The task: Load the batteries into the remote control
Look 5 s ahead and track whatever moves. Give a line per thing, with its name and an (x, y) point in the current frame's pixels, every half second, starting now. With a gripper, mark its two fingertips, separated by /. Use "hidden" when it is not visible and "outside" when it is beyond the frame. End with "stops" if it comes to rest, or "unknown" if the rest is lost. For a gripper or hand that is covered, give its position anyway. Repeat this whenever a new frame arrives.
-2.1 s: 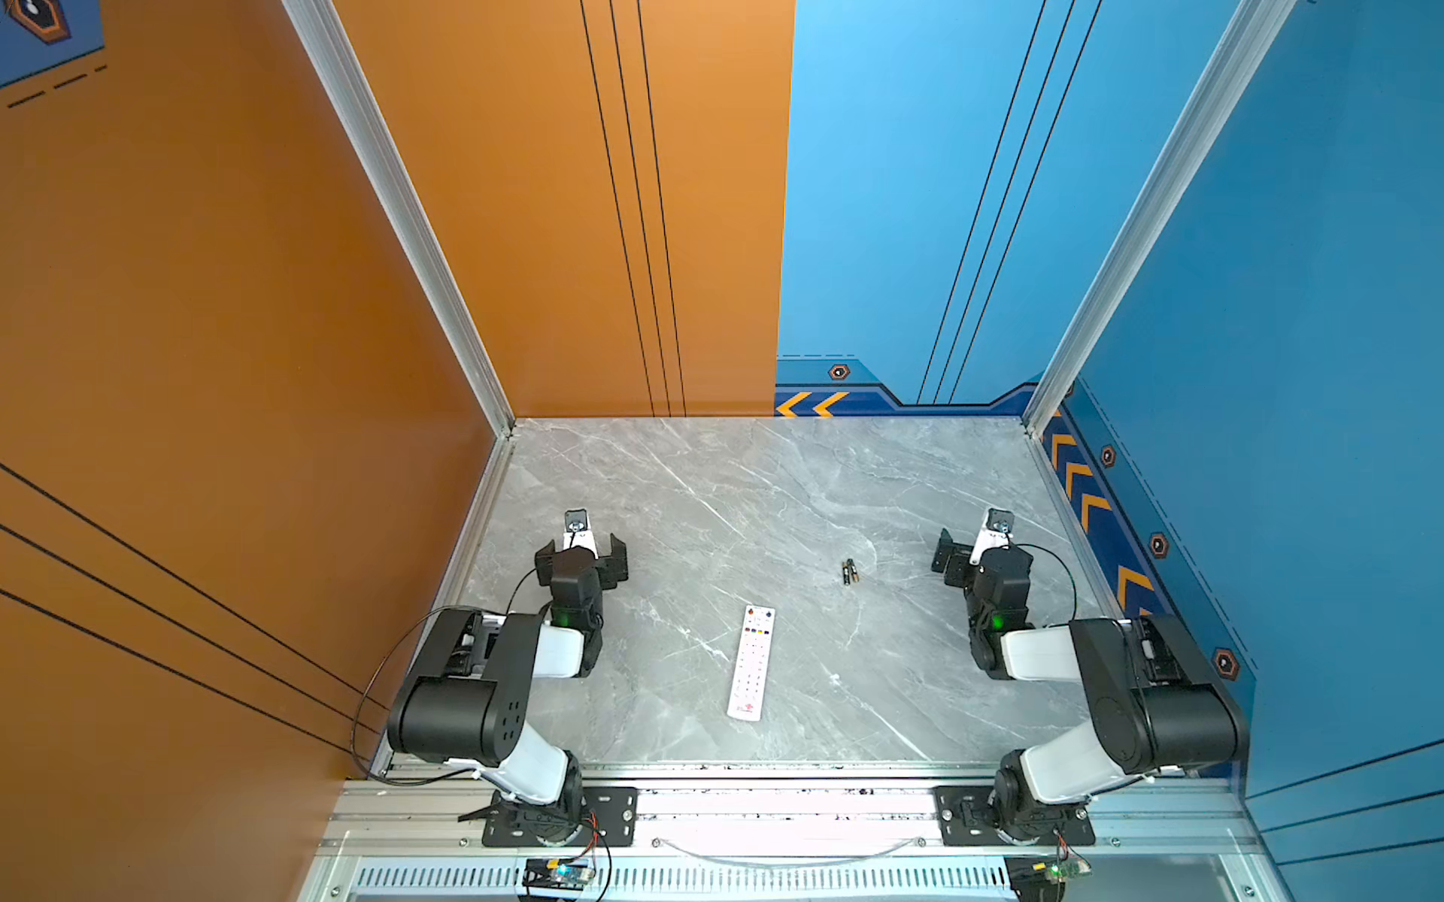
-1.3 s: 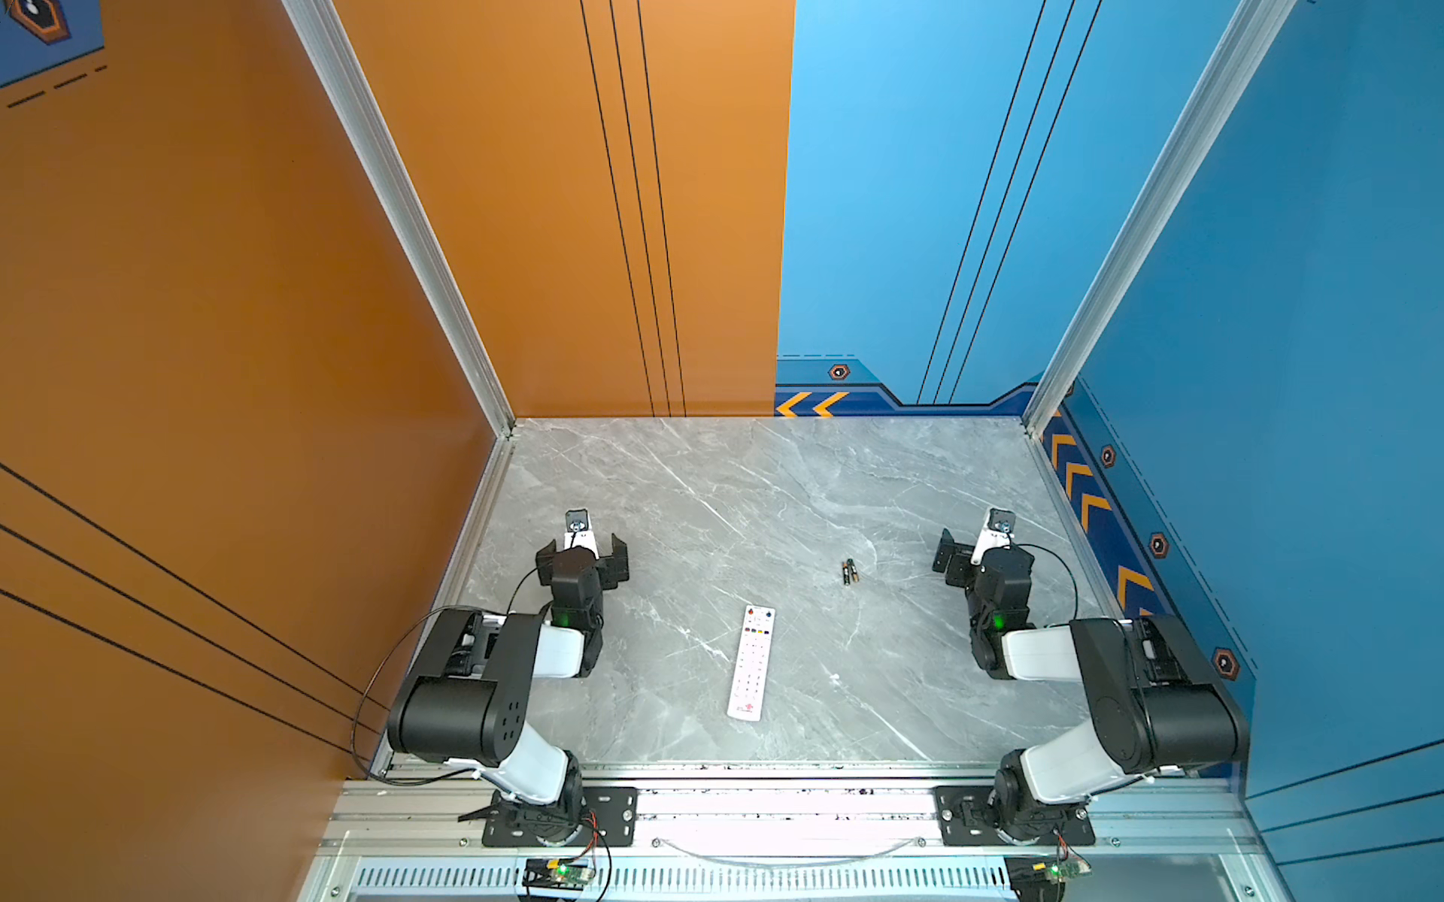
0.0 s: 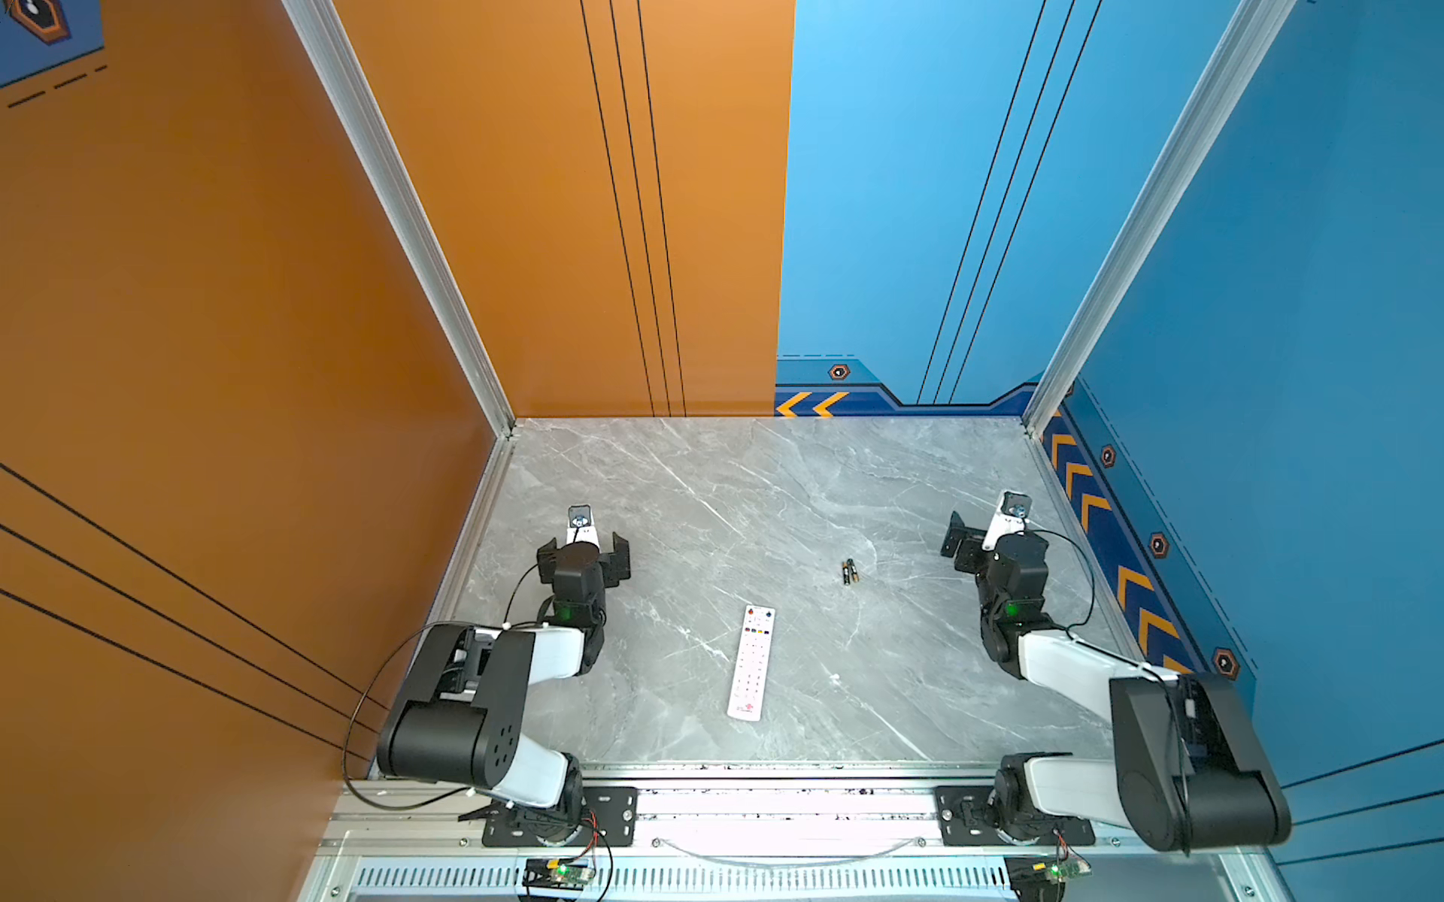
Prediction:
white remote control: (751, 663) (751, 663) (751, 663) (751, 663) (751, 663) (751, 662) (749, 661) (747, 661) (744, 653) (737, 638) (736, 605)
robot's left gripper: (557, 541)/(613, 536) (595, 510)/(654, 512) (666, 563)/(723, 571) (721, 603)/(776, 621) (730, 623)/(778, 640) (736, 629)/(774, 642) (740, 630)/(769, 639) (740, 630)/(768, 639) (744, 617)/(772, 625) (729, 607)/(757, 610) (725, 567)/(752, 572)
robot's right gripper: (957, 517)/(1017, 529) (949, 519)/(1011, 535) (903, 563)/(963, 568) (867, 594)/(924, 589) (865, 603)/(921, 598) (867, 601)/(923, 596) (871, 599)/(928, 594) (874, 601)/(932, 597) (878, 603)/(936, 598) (872, 593)/(925, 586) (827, 615)/(857, 588)

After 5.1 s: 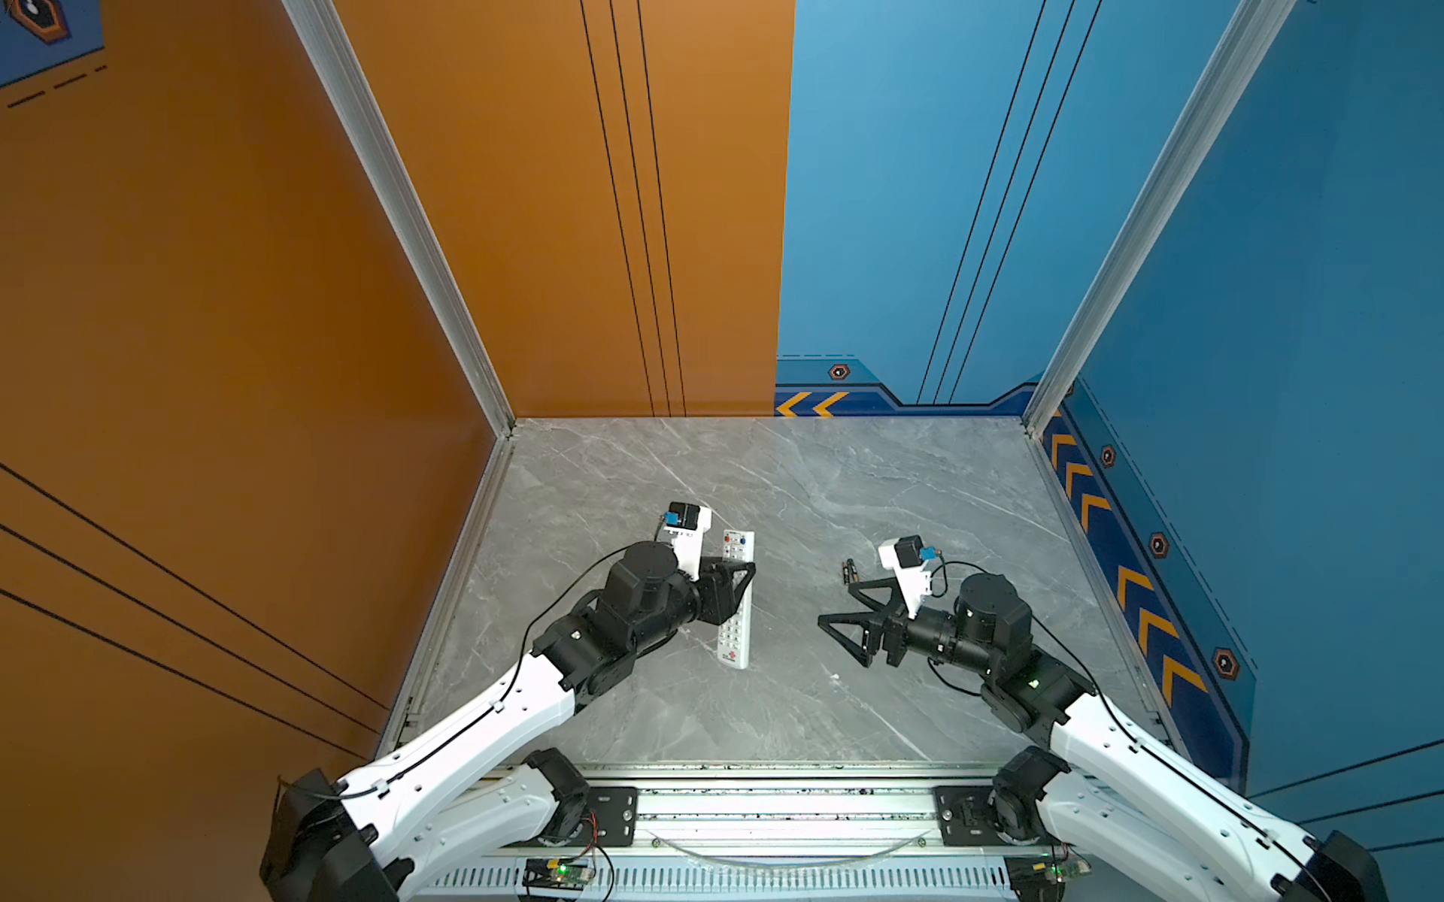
white remote control: (736, 600) (757, 593) (769, 597) (775, 603) (781, 609) (783, 606) (788, 601) (798, 591) (805, 584) stops
robot's left gripper: (726, 563)/(752, 568) (753, 552)/(773, 563) (766, 555)/(783, 571) (780, 565)/(793, 584) (782, 567)/(794, 587) (783, 566)/(794, 588) (777, 558)/(793, 580) (748, 548)/(786, 575) (726, 546)/(772, 566) (723, 556)/(767, 569) (721, 557)/(761, 562)
robot's right gripper: (822, 618)/(849, 590) (786, 648)/(800, 607) (768, 656)/(777, 610) (761, 663)/(765, 619) (759, 663)/(758, 630) (759, 658)/(758, 632) (769, 645)/(773, 622) (784, 629)/(798, 609) (791, 622)/(809, 603) stops

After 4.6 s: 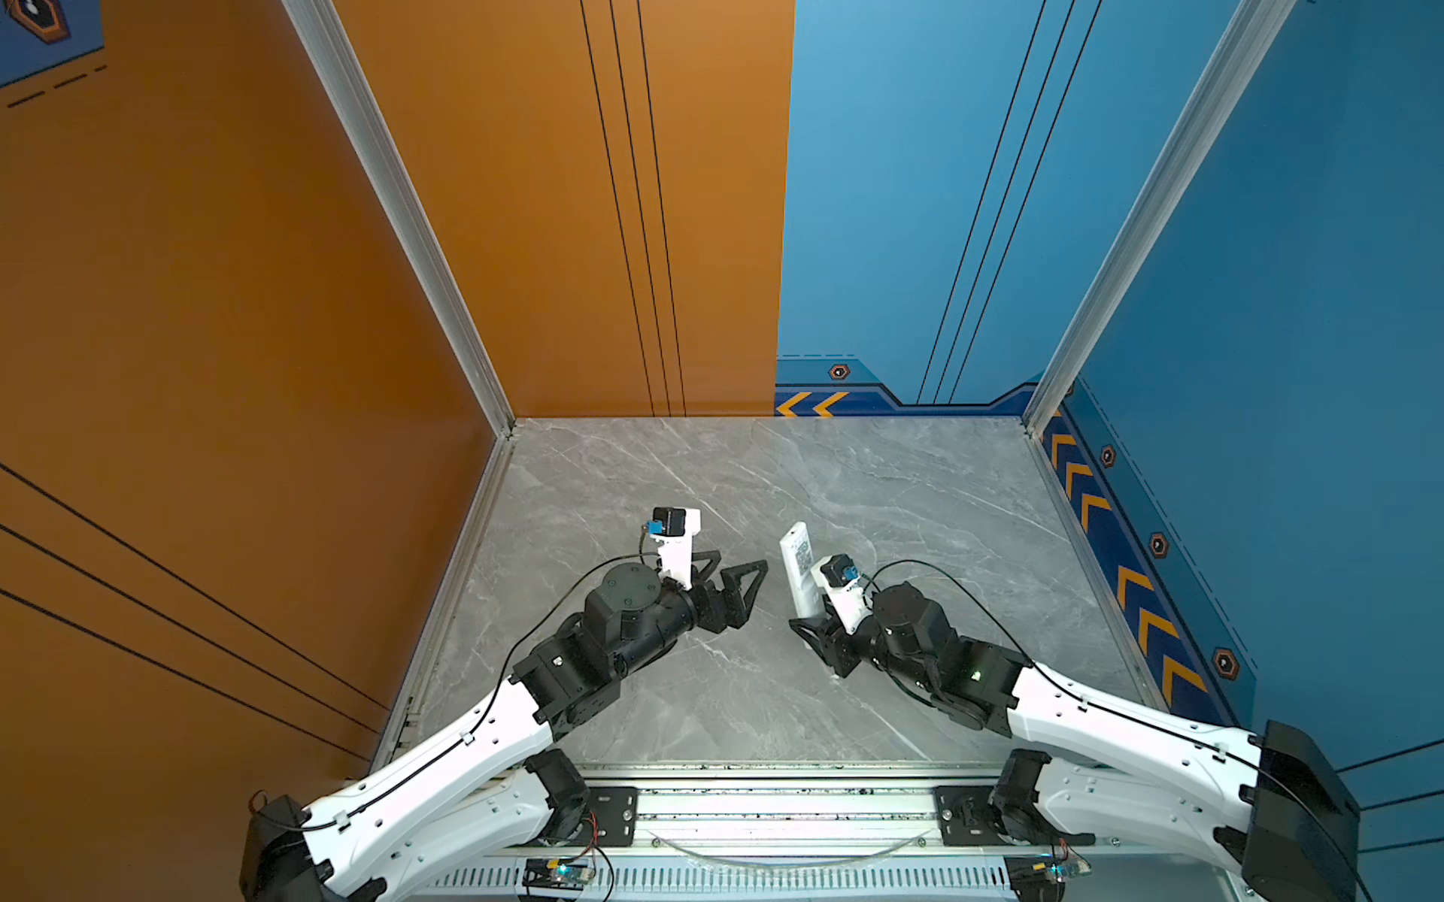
white remote control: (805, 584) (807, 582) (808, 580) (808, 580) (808, 582) (805, 582) (801, 582) (795, 582) (777, 584) (758, 586) (736, 593)
robot's left gripper: (722, 556)/(766, 567) (721, 558)/(760, 562) (743, 559)/(781, 564) (766, 549)/(800, 553) (777, 546)/(807, 549) (787, 544)/(804, 545) (787, 544)/(797, 545) (779, 545)/(789, 545) (760, 544)/(770, 545) (743, 545)/(752, 545) (721, 555)/(730, 555)

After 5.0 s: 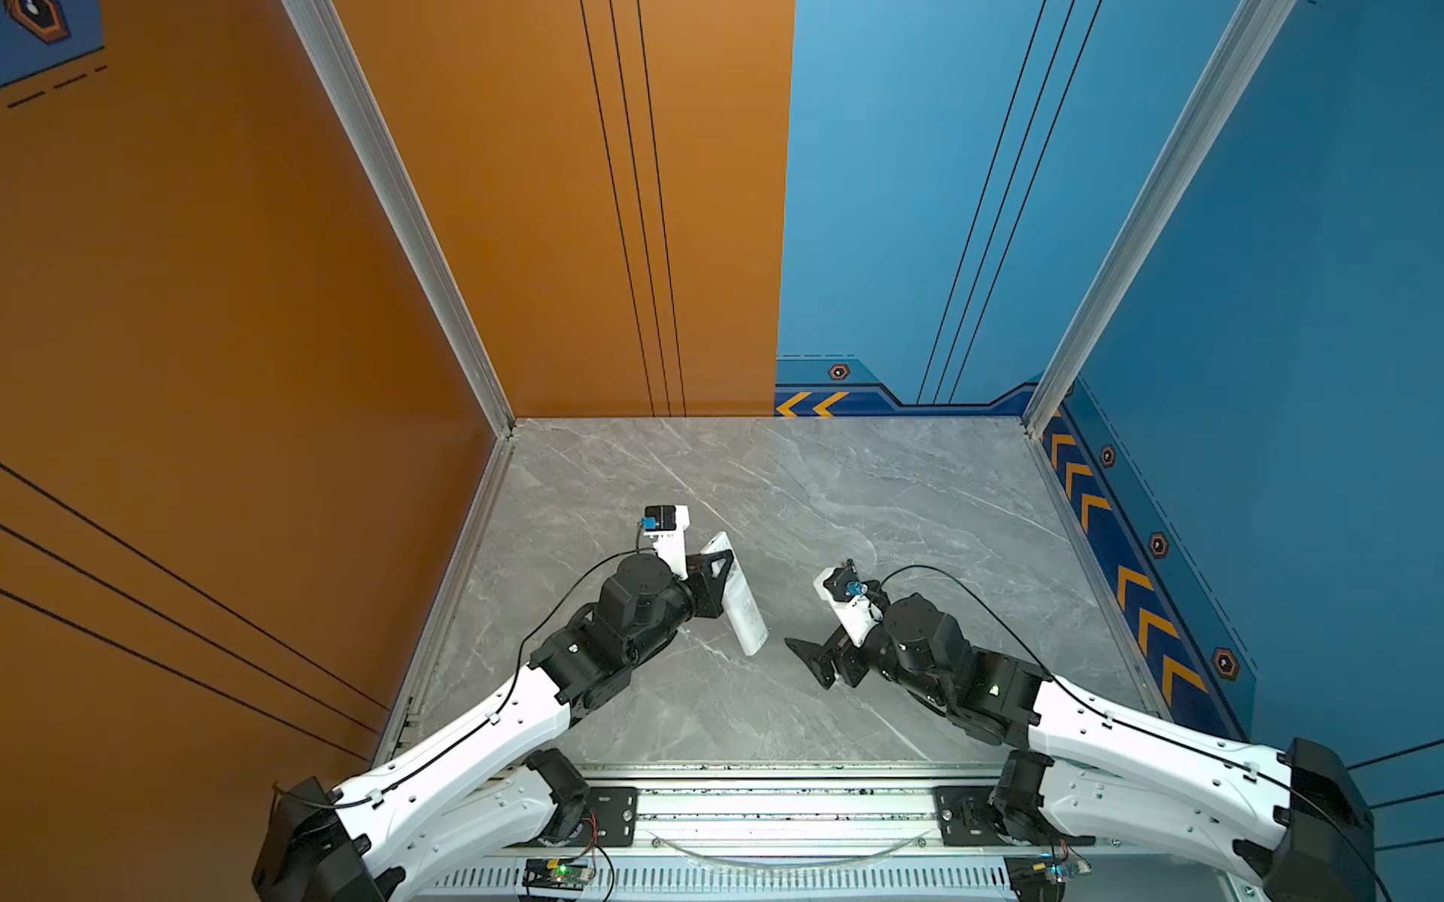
white remote control: (736, 593) (734, 601) (744, 619) (749, 632) (751, 638) (754, 640) (754, 641) (754, 644) (751, 645) stops
robot's left gripper: (721, 555)/(730, 555) (718, 559)/(726, 559) (737, 574)/(744, 574) (747, 583)/(753, 585) (750, 589)/(756, 591) (755, 593)/(761, 595) (756, 594)/(762, 597) (756, 596)/(762, 598) stops
robot's right gripper: (789, 639)/(832, 591) (794, 655)/(823, 604) (785, 670)/(805, 618) (774, 703)/(782, 643) (758, 714)/(760, 655) (756, 709)/(760, 652) (753, 710)/(757, 653) (753, 709)/(756, 656) (753, 710)/(755, 661) stops

